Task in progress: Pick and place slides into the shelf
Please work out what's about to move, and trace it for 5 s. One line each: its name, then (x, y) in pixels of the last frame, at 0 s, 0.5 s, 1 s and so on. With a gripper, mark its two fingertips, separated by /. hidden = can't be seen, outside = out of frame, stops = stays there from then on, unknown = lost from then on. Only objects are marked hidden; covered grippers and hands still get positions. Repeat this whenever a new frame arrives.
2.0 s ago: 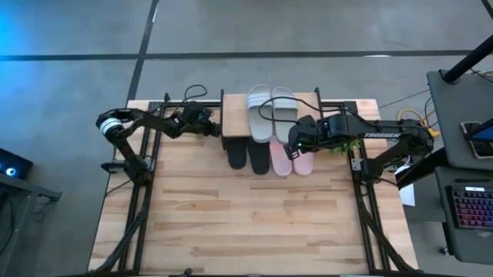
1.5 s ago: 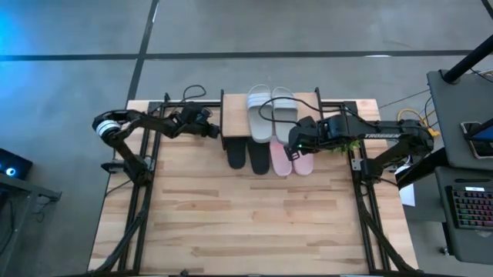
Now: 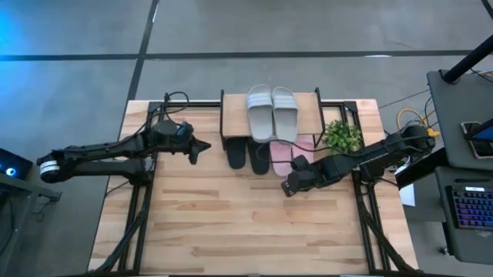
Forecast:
black slide sandal: (258, 151) (258, 151) (258, 151) (258, 151) (258, 151) (258, 151) (257, 144) (256, 138) stops
pink slide sandal: (280, 152) (280, 152) (280, 152) (280, 152) (280, 152) (280, 152) (280, 152) (280, 152) (280, 152) (281, 139) (281, 135)
robot's left gripper: (210, 143)/(210, 143) (219, 164)/(219, 164) (236, 181)/(236, 181) (240, 176)/(240, 176) (235, 161)/(235, 161) (234, 172)/(234, 172) (225, 182)/(225, 182) stops
robot's right gripper: (292, 180)/(292, 180) (285, 188)/(285, 188) (278, 190)/(278, 190) (266, 192)/(266, 192) (266, 189)/(266, 189) (261, 191)/(261, 191) (258, 174)/(258, 174) (249, 161)/(249, 161) (270, 174)/(270, 174) (282, 166)/(282, 166) (275, 162)/(275, 162)

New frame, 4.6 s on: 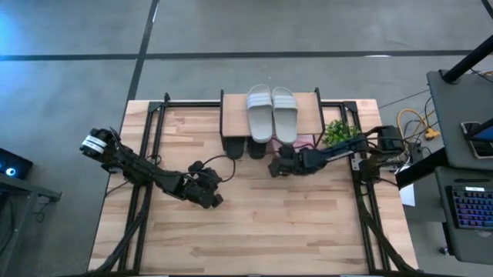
pink slide sandal: (303, 151) (303, 151) (303, 148) (302, 138) (302, 134) stops
robot's left gripper: (224, 180)/(224, 180) (223, 180)/(223, 180) (223, 180)/(223, 180) (223, 180)/(223, 180) (223, 180)/(223, 180) (240, 167)/(240, 167) (232, 129)/(232, 129) (220, 136)/(220, 136) (209, 142)/(209, 142) (203, 151)/(203, 151) (200, 154)/(200, 154)
robot's right gripper: (282, 161)/(282, 161) (277, 168)/(277, 168) (303, 175)/(303, 175) (302, 157)/(302, 157) (295, 166)/(295, 166) (291, 179)/(291, 179) (314, 139)/(314, 139) (321, 157)/(321, 157) (336, 162)/(336, 162) (326, 173)/(326, 173) (319, 177)/(319, 177)

